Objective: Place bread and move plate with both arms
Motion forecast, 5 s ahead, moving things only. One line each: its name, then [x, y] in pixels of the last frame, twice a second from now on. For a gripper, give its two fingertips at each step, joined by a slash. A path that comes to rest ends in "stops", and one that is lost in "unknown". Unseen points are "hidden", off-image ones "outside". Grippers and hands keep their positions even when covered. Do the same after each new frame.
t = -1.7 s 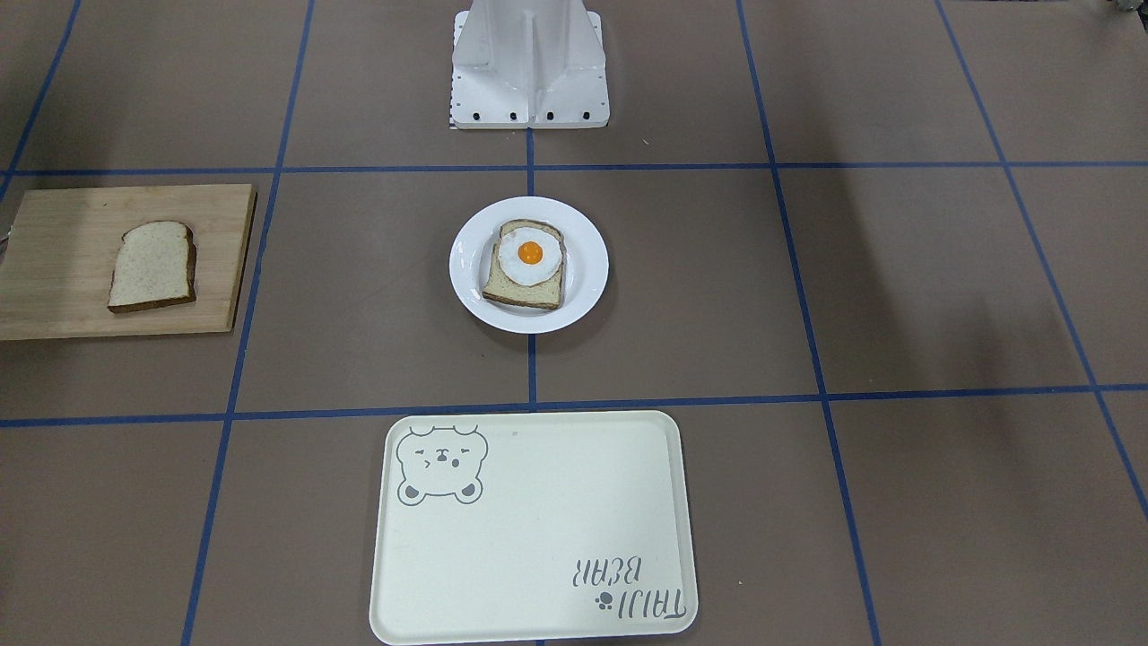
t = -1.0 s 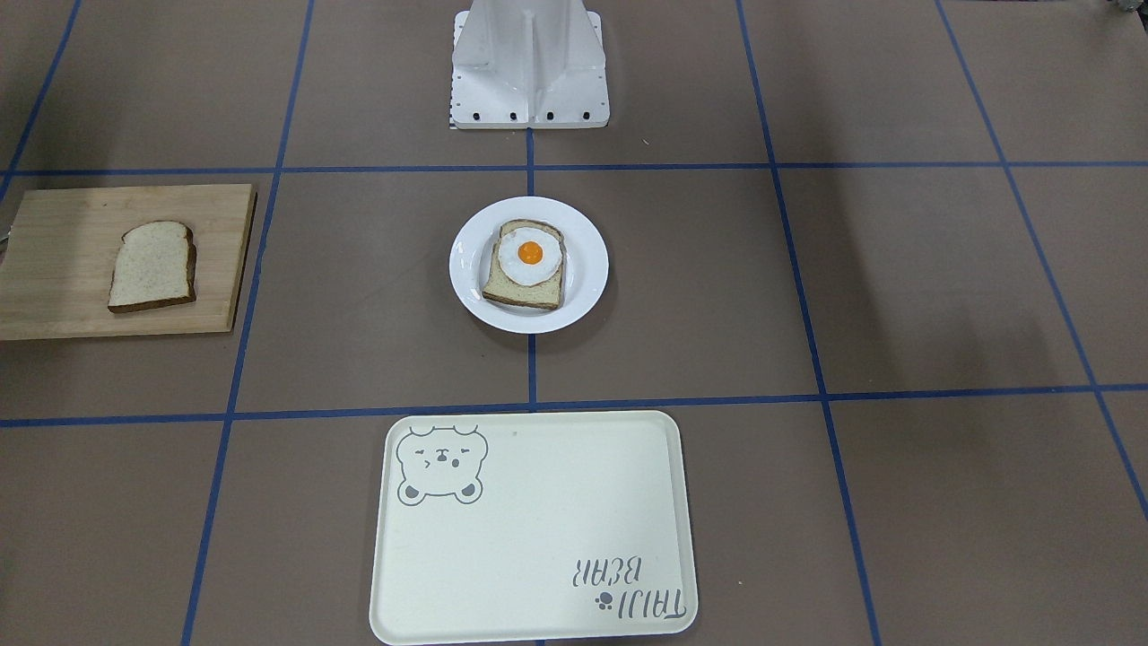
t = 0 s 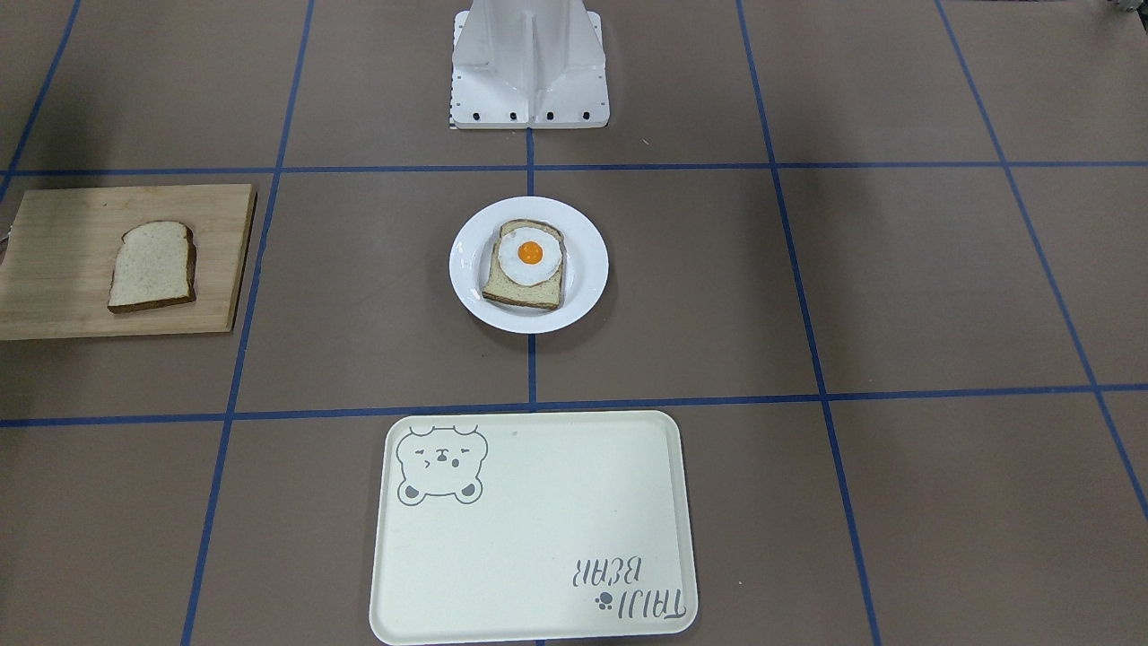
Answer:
plain bread slice: [154, 266] [154, 266] [154, 266] [154, 266] [154, 266] [154, 266] [154, 266] [149, 255] [140, 238] [191, 248] [294, 243]
robot's right gripper: outside outside [86, 274]/[29, 284] [117, 292]/[77, 300] [132, 289]/[96, 297] [129, 288]/[110, 292] [129, 287]/[122, 289] [136, 276]/[130, 278] [104, 258]/[101, 259] [143, 268]/[141, 269] [316, 273]/[313, 273]

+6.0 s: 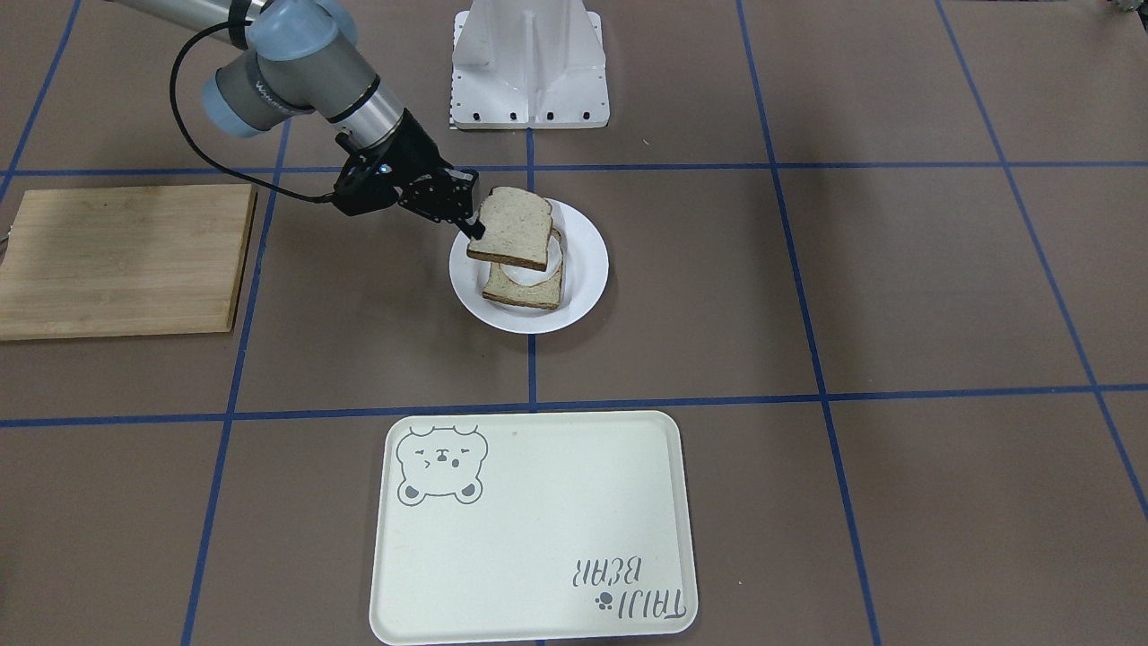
plain bread slice: [511, 228] [516, 240] [521, 252] [525, 259] stops
robot's left gripper: outside outside outside outside outside outside/[1146, 203] [1067, 243]/[1016, 216] [924, 246]/[880, 215] [743, 261]/[699, 232] [645, 253]/[602, 226] [608, 253]/[578, 236]
robot's right gripper: [494, 234]/[491, 235] [493, 258]/[490, 258] [491, 266]/[488, 267] [484, 276]/[444, 281] [332, 327]/[261, 329] [59, 341]/outside outside outside stops

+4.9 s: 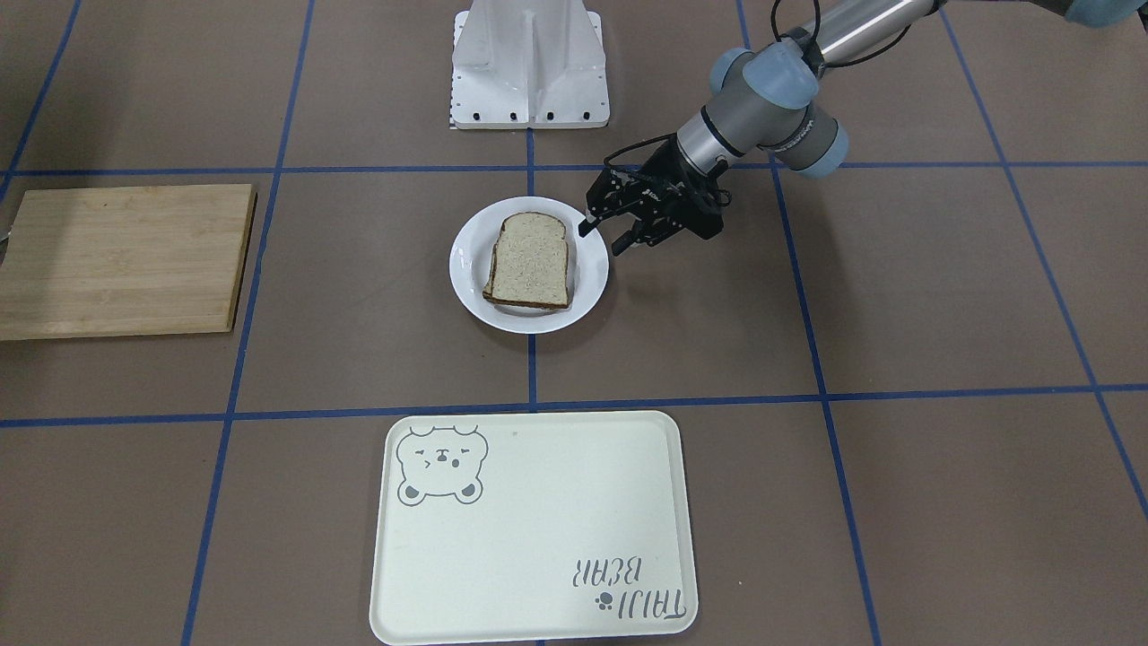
plain bread slice: [529, 260] [529, 260] [529, 260] [526, 255] [519, 246] [513, 236] [506, 248] [500, 268] [510, 350] [521, 440] [516, 472]
round white plate: [529, 264] [529, 264] [529, 264] [526, 263] [520, 261] [515, 259] [512, 275] [511, 297] [526, 376] [543, 463] [542, 488]
bread slice with fried egg: [526, 266] [526, 266] [526, 266] [523, 265] [517, 263] [511, 261] [509, 277] [509, 300] [525, 381] [542, 470] [541, 496]
robot's left gripper: [612, 253]/[577, 232] [610, 256]/[583, 241] [609, 264]/[586, 251] [585, 250]/[571, 242] [580, 246]/[577, 244] [576, 238]/[574, 237] [570, 235]/[568, 234] [570, 250]/[569, 250] [573, 289]/[573, 289] [583, 389]/[582, 390] [578, 463]/[578, 465]

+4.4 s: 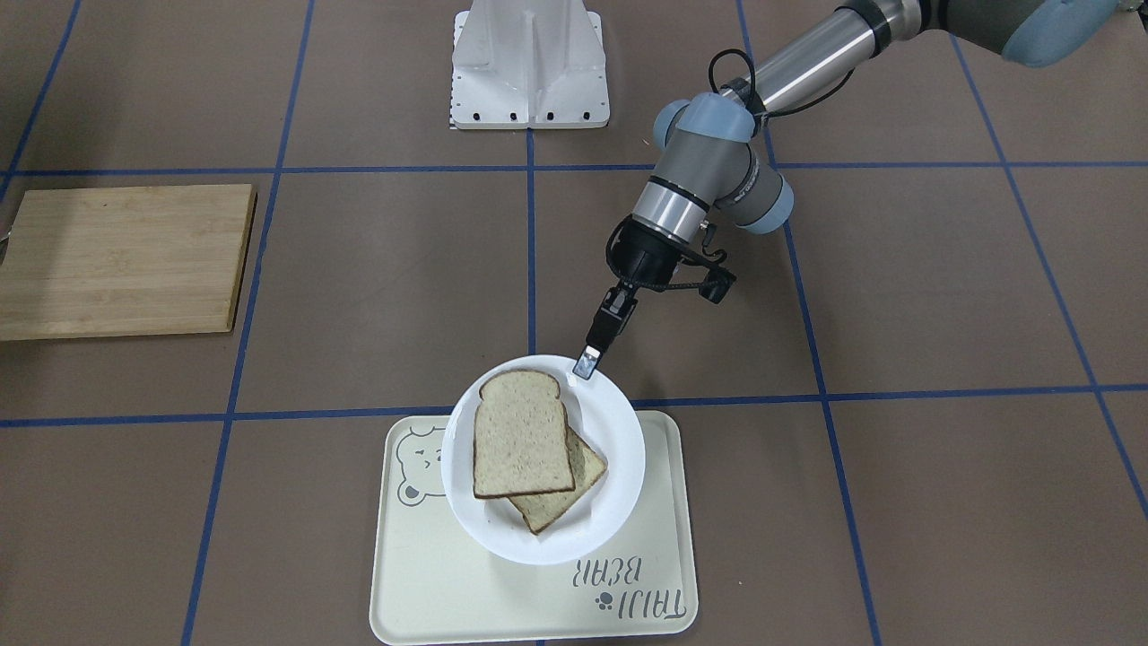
plain bread slice: [522, 436] [517, 468] [511, 501] [506, 533] stops
round white plate: [543, 459] [542, 485] [541, 511] [540, 537] stops
bread slice with fried egg: [542, 467] [541, 492] [541, 518] [540, 544] stops
robot's left gripper: [579, 376]/[578, 376] [581, 459]/[581, 461] [557, 454]/[555, 457] [557, 418]/[540, 434] [566, 346]/[535, 355] [621, 287]/[559, 279] [775, 287]/[699, 276] [1048, 305]/[956, 284] outside outside outside

